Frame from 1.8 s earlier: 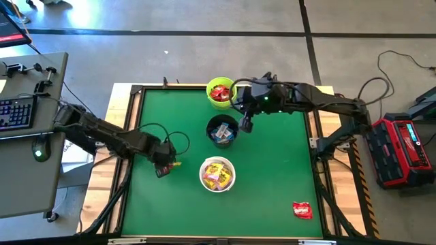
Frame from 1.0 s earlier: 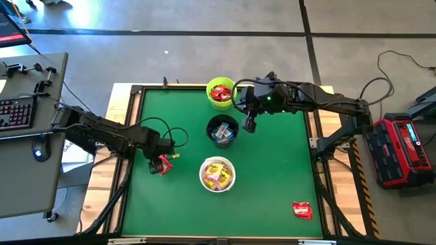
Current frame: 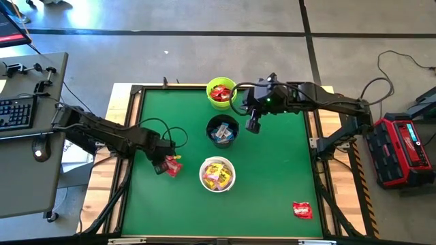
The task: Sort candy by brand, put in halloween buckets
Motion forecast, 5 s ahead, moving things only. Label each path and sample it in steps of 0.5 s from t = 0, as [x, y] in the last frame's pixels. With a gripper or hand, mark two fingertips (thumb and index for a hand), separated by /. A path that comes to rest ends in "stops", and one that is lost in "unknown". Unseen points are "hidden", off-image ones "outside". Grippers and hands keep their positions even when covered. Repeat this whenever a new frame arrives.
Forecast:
red Skittles packet: [172, 167] [173, 167] [174, 167] [174, 167] [174, 167] [175, 166] [178, 164] [182, 164] [183, 165] stops
robot's left gripper: [159, 160]/[160, 162] [165, 165]/[165, 166] [164, 165]/[165, 172] [166, 164]/[167, 171] [162, 163]/[163, 170] [163, 163]/[164, 169] [166, 165]/[166, 165] [168, 168]/[168, 168] [169, 173]/[172, 176] [172, 172]/[175, 175] [173, 165]/[177, 169]
robot's right gripper: [240, 108]/[240, 108] [235, 115]/[235, 115] [239, 121]/[239, 121] [241, 124]/[241, 124] [241, 128]/[241, 128] stops

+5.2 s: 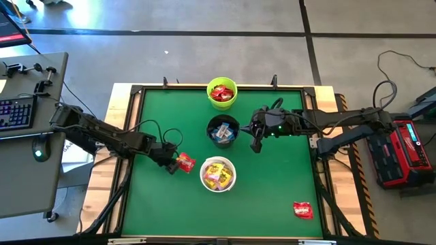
red Skittles packet: [185, 162] [185, 162] [186, 163] [185, 163] [185, 154] [179, 133] [184, 107] [199, 86] [218, 82] [223, 86] [222, 87]
robot's left gripper: [173, 165]/[177, 168] [174, 158]/[178, 162] [175, 162]/[179, 166] [176, 161]/[177, 162] [176, 153]/[176, 153] [181, 137]/[181, 137] [186, 110]/[186, 110] [204, 91]/[204, 91] [222, 84]/[222, 84] [225, 91]/[225, 91] [218, 98]/[219, 100]

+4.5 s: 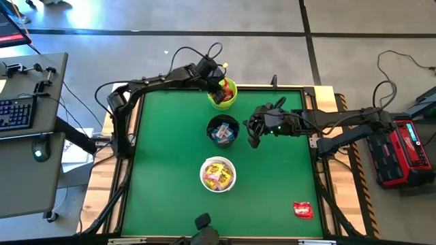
red Skittles packet: [302, 210] [302, 210] [302, 210] [302, 210] [302, 210] [302, 210] [302, 210] [302, 210] [302, 211] [299, 210] [278, 192]
robot's left gripper: [225, 91]/[225, 91] [218, 98]/[219, 100] [215, 86]/[218, 91] [226, 85]/[228, 90] [233, 89]/[235, 95] [222, 103]/[224, 107] [200, 112]/[202, 117] [192, 114]/[195, 118] stops
robot's right gripper: [244, 123]/[244, 123] [244, 124]/[244, 124] [245, 122]/[245, 122] [246, 127]/[246, 127] [252, 139]/[252, 139] [268, 165]/[268, 165] [291, 206]/[293, 198] [313, 222]/[314, 210] [309, 217]/[310, 206] [310, 219]/[311, 218] [284, 205]/[284, 205]

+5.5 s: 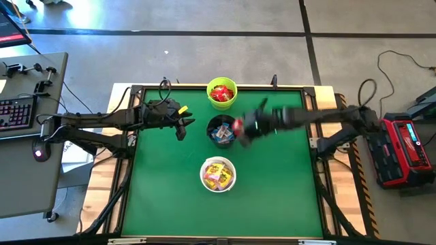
red Skittles packet: [239, 127] [226, 91] [222, 90] [223, 93] [223, 93] [223, 93] hidden hidden [223, 93] stops
robot's left gripper: [193, 115]/[195, 119] [193, 114]/[195, 119] [192, 114]/[194, 118] [192, 113]/[194, 118] [194, 116]/[194, 116] [188, 108]/[188, 108] [185, 105]/[185, 105] [185, 105]/[185, 105] [184, 102]/[184, 102] [181, 94]/[181, 94] [175, 95]/[175, 95]
robot's right gripper: [243, 137]/[243, 137] [230, 97]/[230, 97] [227, 95]/[228, 95] [223, 89]/[225, 88] [222, 93]/[222, 93] [208, 95]/[208, 95] [200, 110]/[200, 110] [225, 109]/[225, 109] [257, 121]/[257, 121] [270, 133]/[270, 133] [274, 131]/[274, 131]

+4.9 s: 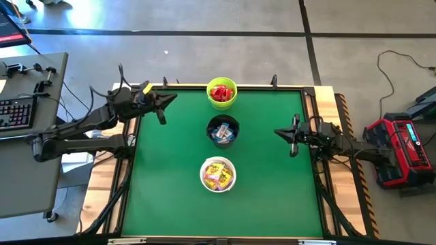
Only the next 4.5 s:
gloved left hand: outside outside outside outside outside outside outside [40, 157]/[29, 147] [53, 149]/[44, 140] [52, 146]/[43, 139]
robot's left gripper: [177, 94]/[177, 94] [169, 102]/[169, 102] [162, 109]/[162, 109] [166, 113]/[166, 113] [163, 107]/[163, 107] stops

